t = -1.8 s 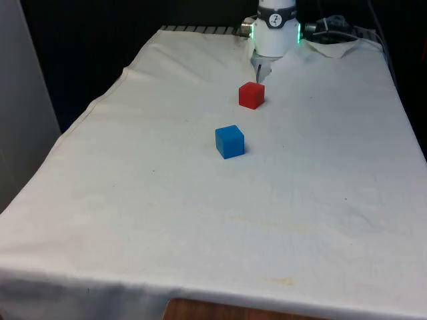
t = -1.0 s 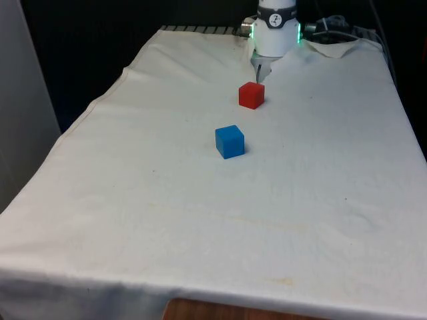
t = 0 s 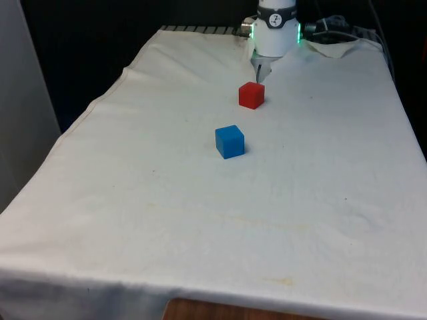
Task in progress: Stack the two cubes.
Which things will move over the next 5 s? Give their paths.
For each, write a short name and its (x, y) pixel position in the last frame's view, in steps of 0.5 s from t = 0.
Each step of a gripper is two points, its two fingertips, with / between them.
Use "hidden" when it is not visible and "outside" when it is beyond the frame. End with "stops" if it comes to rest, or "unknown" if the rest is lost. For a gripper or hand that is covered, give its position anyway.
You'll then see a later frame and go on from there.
black two-finger gripper: outside outside (238, 13)/(281, 14) (237, 20)/(279, 21) (237, 37)/(276, 39) (237, 51)/(274, 55) (238, 64)/(272, 70) (239, 75)/(272, 82) (240, 83)/(272, 90) (240, 89)/(270, 97) (240, 95)/(266, 102)

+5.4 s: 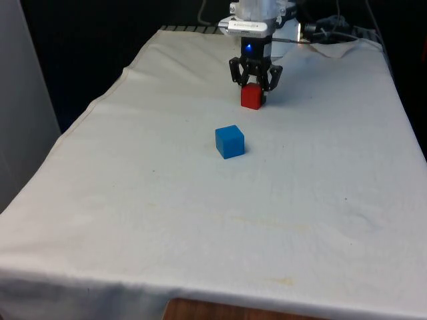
red cube: (252, 96) (252, 87) (250, 76) (247, 68) (244, 60) (239, 64) (236, 78) (233, 95) (230, 111) (226, 120) (226, 123)
black two-finger gripper: (243, 96)/(263, 103) (243, 87)/(263, 94) (241, 77)/(262, 84) (237, 70)/(260, 76) (233, 62)/(257, 68) (228, 66)/(254, 73) (224, 80)/(250, 87) (222, 97)/(247, 104) (218, 111)/(244, 119) (215, 120)/(240, 128) (215, 123)/(240, 131)

